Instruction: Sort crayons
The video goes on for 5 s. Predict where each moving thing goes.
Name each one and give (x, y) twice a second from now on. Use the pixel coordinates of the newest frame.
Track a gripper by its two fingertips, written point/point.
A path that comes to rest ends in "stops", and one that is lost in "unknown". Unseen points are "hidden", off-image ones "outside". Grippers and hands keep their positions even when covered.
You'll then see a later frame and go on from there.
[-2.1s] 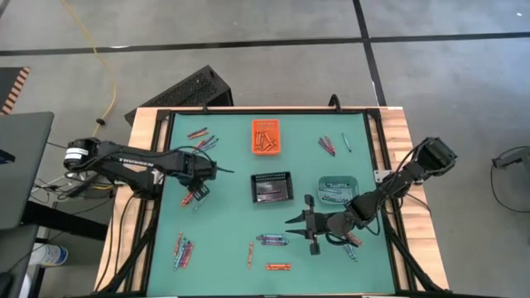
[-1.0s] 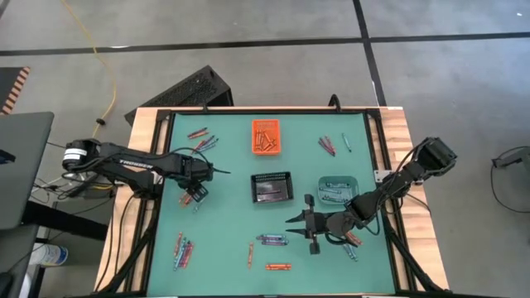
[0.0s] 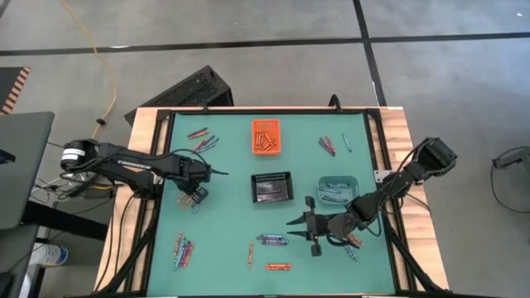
orange crayon: (182, 195) hidden hidden (261, 137) stops
robot's left gripper: (185, 189)/(186, 190) (210, 177)/(210, 177) (257, 134)/(257, 134) (271, 129)/(272, 129) (265, 126)/(269, 127) (234, 157)/(238, 163) (235, 232)/(235, 239) (247, 252)/(245, 260) stops
robot's right gripper: (287, 232)/(287, 225) (287, 232)/(287, 225) (288, 232)/(287, 224) (289, 234)/(288, 227) (290, 236)/(289, 229) (290, 237)/(289, 229) (289, 237)/(288, 230) (303, 243)/(304, 237) (356, 244)/(357, 241) (363, 263)/(366, 257) (357, 263)/(363, 255)

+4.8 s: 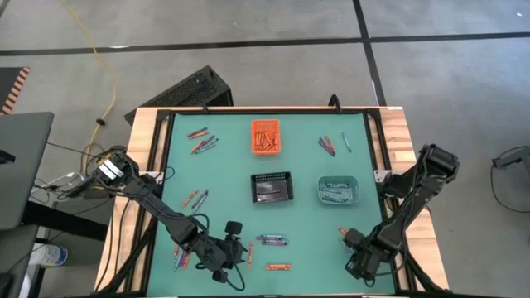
teal crayon: (351, 252) hidden hidden hidden hidden hidden (335, 262) (330, 269) (324, 279) (317, 279) (321, 257)
robot's right gripper: (358, 264)/(364, 256) (355, 265)/(362, 257) (353, 263)/(359, 256) (355, 263)/(359, 258) (355, 262)/(359, 257) (355, 261)/(359, 257) (357, 261)/(357, 260) (352, 256)/(352, 256) (333, 287)/(333, 287) (331, 293)/(331, 293) (333, 269)/(333, 269)

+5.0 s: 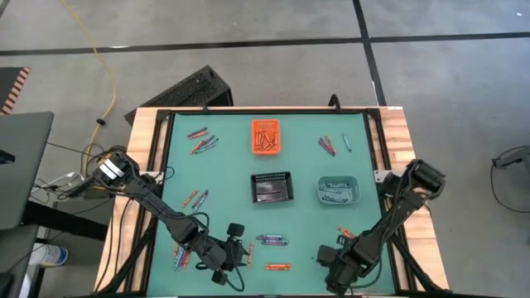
teal crayon: (320, 262) (324, 199) hidden hidden (336, 189) stops
robot's left gripper: (249, 255)/(247, 263) (250, 255)/(247, 263) (244, 256)/(242, 264) (241, 251)/(238, 259) (223, 221)/(224, 229) (204, 186)/(207, 192) (200, 146)/(203, 150) (191, 148)/(195, 153) (192, 148)/(195, 152) (192, 152)/(195, 155) (190, 152)/(191, 153)
robot's right gripper: (333, 270)/(333, 270) (337, 205)/(337, 205) (348, 189)/(348, 188) (351, 190)/(352, 184) (323, 209)/(325, 204) (300, 228)/(302, 222) stops

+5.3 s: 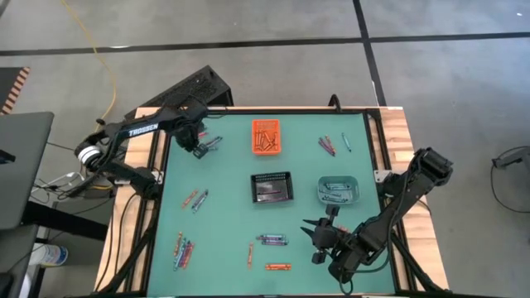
orange crayon: hidden (242, 134) (251, 136) (261, 138) stops
robot's left gripper: (193, 149)/(193, 149) (242, 140)/(243, 140) (256, 138)/(257, 138) (263, 128)/(266, 129) (219, 136)/(222, 140) (212, 148)/(215, 152) (217, 147)/(219, 151) (215, 152)/(217, 157) (217, 152)/(218, 156) (213, 143)/(213, 147) (213, 150)/(214, 152)
robot's right gripper: (302, 226)/(303, 220) (301, 225)/(303, 219) (301, 225)/(303, 219) (301, 224)/(303, 218) (299, 223)/(301, 217) (300, 223)/(302, 217) (295, 220)/(297, 214) (285, 221)/(287, 216) (292, 227)/(294, 221) (295, 226)/(296, 220) (295, 224)/(296, 218)

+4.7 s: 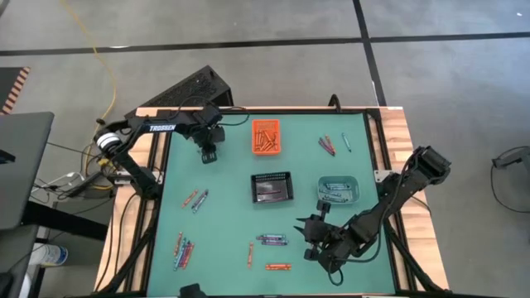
teal crayon: (208, 150) (208, 151) hidden hidden hidden (335, 187) (335, 191) (335, 192) hidden (335, 192) (335, 192)
robot's left gripper: (214, 148)/(215, 152) (214, 151)/(214, 151) (227, 156)/(227, 156) (257, 177)/(257, 177) (300, 186)/(300, 186) (336, 191)/(336, 192) (338, 188)/(337, 192) (301, 154)/(302, 161) (243, 136)/(245, 143) (237, 162)/(238, 169) (233, 166)/(234, 173)
robot's right gripper: (295, 225)/(297, 219) (294, 221)/(296, 215) (294, 222)/(296, 216) (293, 223)/(295, 217) (294, 245)/(294, 238) (300, 248)/(301, 241) (300, 247)/(301, 240) (305, 234)/(306, 227) (290, 171)/(292, 166) (312, 140)/(316, 136) (319, 142)/(322, 140)

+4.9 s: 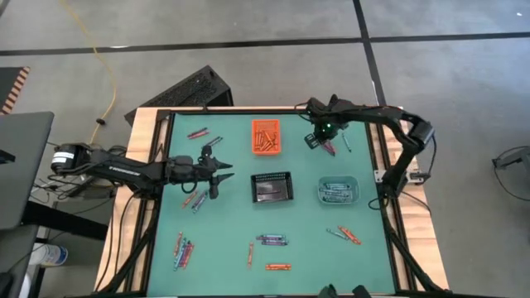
purple crayon: (327, 146) (327, 146) (328, 146) hidden hidden hidden hidden (270, 193) stops
purple crayon: (325, 148) (325, 148) (327, 150) hidden hidden hidden hidden hidden (302, 170) stops
robot's left gripper: (233, 167)/(234, 173) (233, 167)/(234, 173) (233, 167)/(234, 174) (233, 169)/(234, 175) (233, 169)/(234, 175) (233, 169)/(234, 175) (233, 169)/(233, 176) (233, 170)/(233, 176) (231, 178)/(232, 184) (227, 194)/(228, 200) (201, 188)/(204, 193)
robot's right gripper: (319, 142)/(323, 139) (319, 139)/(323, 136) (319, 141)/(323, 139) (320, 143)/(321, 142) (287, 140)/(287, 140) (263, 183)/(263, 183) (262, 187)/(262, 185) (265, 192)/(266, 187) (276, 235)/(276, 230) (284, 281)/(282, 276) (290, 290)/(289, 284)

